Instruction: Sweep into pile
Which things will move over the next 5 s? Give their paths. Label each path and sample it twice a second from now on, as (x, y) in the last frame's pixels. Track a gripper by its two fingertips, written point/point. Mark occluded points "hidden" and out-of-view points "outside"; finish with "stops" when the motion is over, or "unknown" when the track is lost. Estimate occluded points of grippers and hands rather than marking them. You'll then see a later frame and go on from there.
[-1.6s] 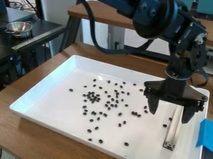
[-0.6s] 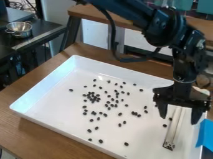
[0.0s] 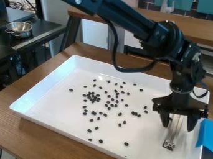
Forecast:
silver metal bar: (175, 125) (167, 123) (150, 117) (119, 105) (89, 95) (82, 92) (97, 98) (145, 115) (162, 137) (154, 142) (134, 134)
black beans: (106, 104) (106, 104) (104, 103) (100, 102) (85, 96) (76, 94) (70, 94) stops
black robot gripper: (166, 127)/(189, 131) (159, 126)/(178, 128) (143, 120)/(158, 121) (111, 107)/(124, 109) (82, 96)/(95, 99) (75, 93)/(88, 96) (90, 98)/(104, 101) (138, 117)/(153, 118) (153, 139)/(169, 141) (145, 143)/(161, 146) (127, 134)/(142, 139)

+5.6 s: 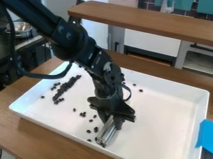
silver metal bar: (111, 126) (92, 113) (68, 101) (81, 95) (118, 91) (139, 92) (122, 85) (104, 78) (98, 71) (109, 65) (121, 67)
black beans: (70, 93) (69, 91) (66, 89) (64, 89) (64, 89) (64, 88) (67, 85) (69, 83) (70, 81) stops
white tray: (121, 110) (123, 108) (123, 108) (123, 108) (123, 108) (123, 108) (125, 105) (126, 103) stops
black robot gripper: (105, 124)/(118, 130) (86, 111)/(98, 117) (62, 99)/(73, 105) (75, 95)/(86, 99) (112, 93)/(125, 95) (133, 94)/(146, 96) (115, 87)/(128, 88) (98, 79)/(110, 80) (92, 72)/(104, 72) (104, 67)/(116, 66) (116, 69)/(128, 69)

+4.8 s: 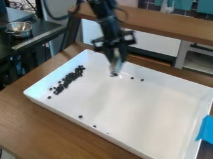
silver metal bar: (116, 61) (128, 76) (140, 91) (130, 85) (110, 78) (90, 75) (95, 74) (132, 101) (135, 117) (125, 118) (110, 111)
black beans: (70, 81) (70, 81) (70, 81) (73, 78) (73, 78) (72, 78) stops
black robot gripper: (111, 63)/(123, 62) (123, 78)/(135, 79) (134, 93)/(146, 95) (124, 88)/(136, 89) (104, 80)/(116, 80) (84, 77)/(95, 78) (89, 76)/(101, 77) (126, 102)/(139, 105) (128, 118)/(142, 121) (118, 119)/(131, 123) (103, 111)/(115, 116)

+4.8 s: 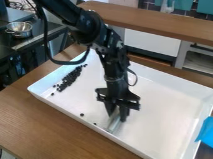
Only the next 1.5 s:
silver metal bar: (117, 116) (98, 103) (72, 90) (65, 87)
black robot gripper: (111, 117)/(123, 122) (92, 102)/(103, 108) (67, 89)/(76, 95) (58, 85)/(69, 92)

